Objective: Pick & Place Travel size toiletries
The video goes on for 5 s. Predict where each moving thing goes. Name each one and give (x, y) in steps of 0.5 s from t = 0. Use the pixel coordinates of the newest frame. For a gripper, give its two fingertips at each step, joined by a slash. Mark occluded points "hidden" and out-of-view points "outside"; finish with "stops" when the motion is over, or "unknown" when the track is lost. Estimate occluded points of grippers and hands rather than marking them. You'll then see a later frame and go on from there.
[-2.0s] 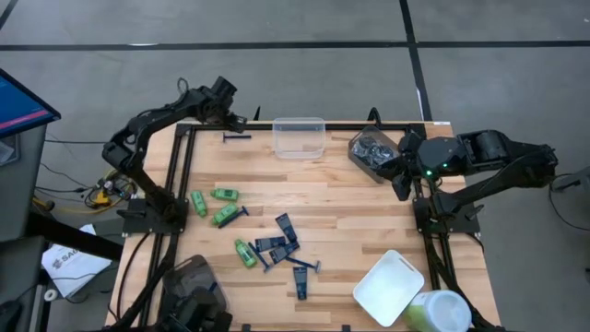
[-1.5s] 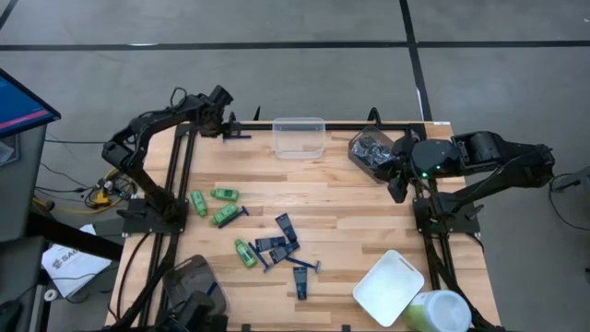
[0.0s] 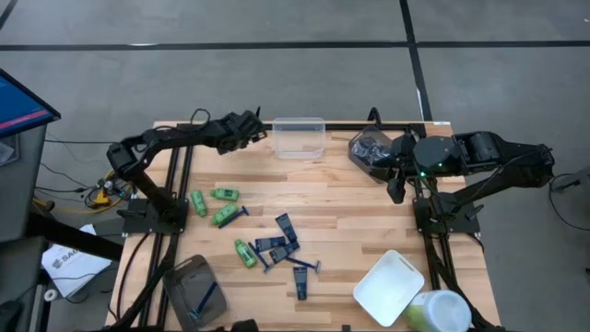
robot's left gripper: (242, 138)/(253, 134) (240, 132)/(240, 132) (227, 140)/(235, 135) (221, 149)/(232, 141) (226, 150)/(236, 143) (228, 127)/(228, 126) (217, 134)/(217, 134) (227, 157)/(227, 157) (225, 150)/(225, 150) (237, 134)/(237, 134) (222, 111)/(222, 111)
robot's right gripper: (369, 172)/(372, 165) (368, 172)/(371, 165) (368, 172)/(371, 165) (368, 172)/(371, 164) (348, 148)/(352, 142) (289, 139)/(289, 139) (300, 141)/(300, 141) (312, 139)/(312, 139) stops

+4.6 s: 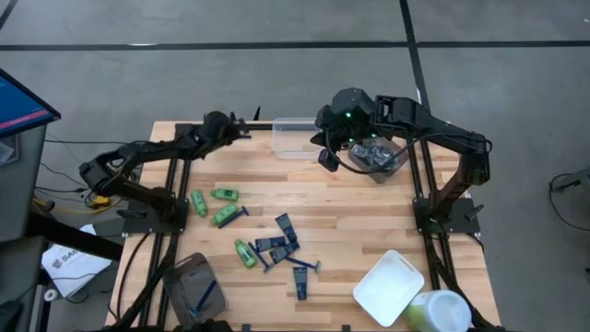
blue disposable razor: (204, 298) (204, 298) (204, 298) (204, 299) (203, 301) (203, 302) hidden hidden hidden hidden (206, 314)
dark translucent plastic tray: (195, 291) (195, 291) (195, 291) (196, 292) (197, 294) (197, 295) (197, 296) (196, 296) (196, 297) (201, 299) (204, 301)
robot's left gripper: (239, 128)/(239, 128) (215, 110)/(215, 110) (222, 125)/(222, 125) (219, 111)/(219, 111) (217, 125)/(217, 125) (219, 127)/(219, 127) (222, 126)/(222, 126) (222, 127)/(222, 127) (221, 133)/(221, 133) (225, 135)/(225, 135) (225, 120)/(225, 120)

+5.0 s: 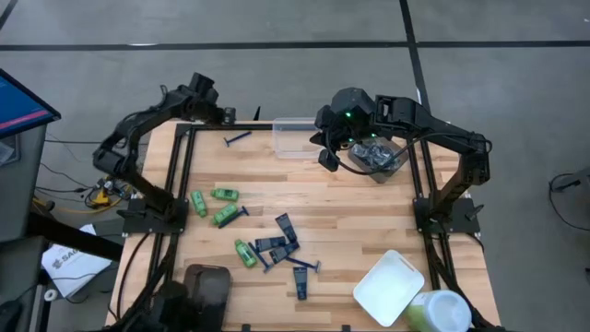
blue disposable razor: (206, 314) (207, 314) (207, 314) (207, 311) (200, 302) (194, 296) (195, 295) stops
dark translucent plastic tray: (204, 301) (202, 301) (202, 301) (201, 299) (194, 288) (190, 281) stops
robot's left gripper: (225, 120)/(225, 120) (236, 120)/(240, 122) (238, 148)/(249, 155) (254, 154)/(259, 159) (240, 138)/(244, 140) (234, 134)/(243, 136) (236, 131)/(243, 129) (242, 128)/(246, 126) (251, 121)/(251, 121) (249, 117)/(249, 117) (239, 130)/(239, 130)

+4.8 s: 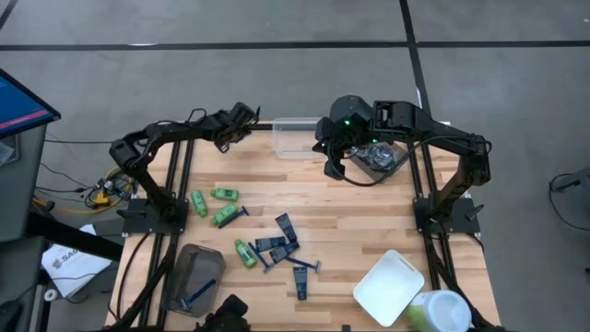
blue disposable razor: (237, 137) (237, 137) (237, 138) (236, 138) (235, 138) (235, 138) (237, 139) (240, 139) (241, 139) (240, 140) (252, 148)
robot's left gripper: (243, 130)/(243, 130) (234, 136)/(234, 136) (231, 145)/(231, 145) (239, 148)/(239, 148) (228, 138)/(228, 138) (222, 145)/(222, 145) (229, 145)/(229, 145) (239, 142)/(239, 142) (229, 139)/(229, 139) (232, 146)/(232, 146) (250, 161)/(250, 161)

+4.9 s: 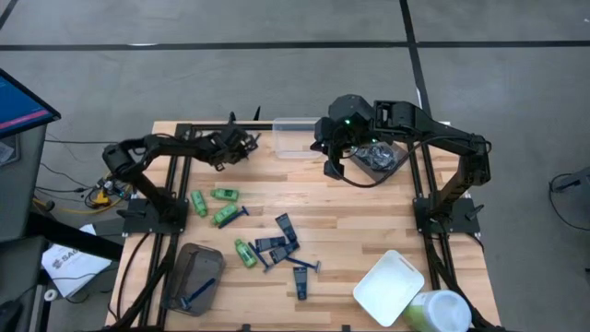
blue disposable razor: (250, 145) (260, 160) (267, 172) (267, 172) (267, 172) (267, 159) (248, 199) (224, 247) (203, 283) stops
robot's left gripper: (246, 157)/(246, 157) (260, 164)/(260, 164) (260, 161)/(267, 169) (260, 167)/(269, 177) (262, 172)/(265, 175) (266, 162)/(267, 162) (246, 193)/(246, 194) (214, 258)/(214, 259) (194, 285)/(194, 286) (187, 280)/(187, 281) (186, 278)/(189, 283)
robot's right gripper: (311, 148)/(311, 148) (309, 153)/(309, 153) (320, 148)/(320, 148) (335, 141)/(335, 141) (335, 152)/(335, 152) stops

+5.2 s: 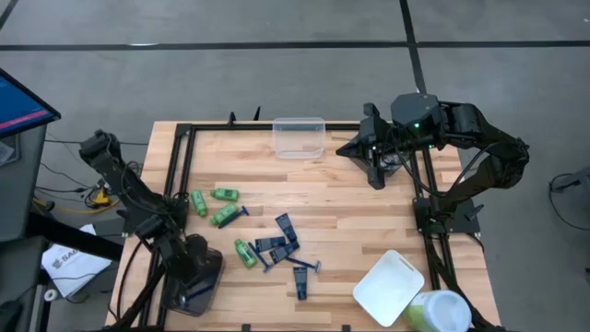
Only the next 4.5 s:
blue disposable razor: (233, 218) (233, 218) (233, 218) (233, 218) (233, 218) (233, 218) (240, 216) (241, 215) (205, 257) (193, 281)
robot's left gripper: (190, 277)/(195, 284) (242, 202)/(248, 208) (246, 206)/(255, 215) (242, 201)/(249, 212) (239, 203)/(245, 214) (238, 210)/(242, 219) (243, 214)/(244, 216) (253, 207)/(254, 208) (217, 252)/(217, 253) (199, 283)/(199, 285)

